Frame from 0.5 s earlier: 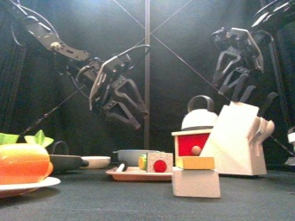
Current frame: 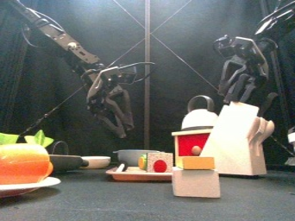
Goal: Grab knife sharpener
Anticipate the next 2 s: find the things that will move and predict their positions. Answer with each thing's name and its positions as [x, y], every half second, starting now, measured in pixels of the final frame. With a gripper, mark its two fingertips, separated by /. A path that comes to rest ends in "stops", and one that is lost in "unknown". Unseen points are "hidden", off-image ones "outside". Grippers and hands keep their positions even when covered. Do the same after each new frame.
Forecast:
left gripper: [123, 137]/[130, 130] [120, 144]/[130, 142] [122, 151]/[136, 148] [123, 169]/[135, 165] [115, 169]/[139, 166]

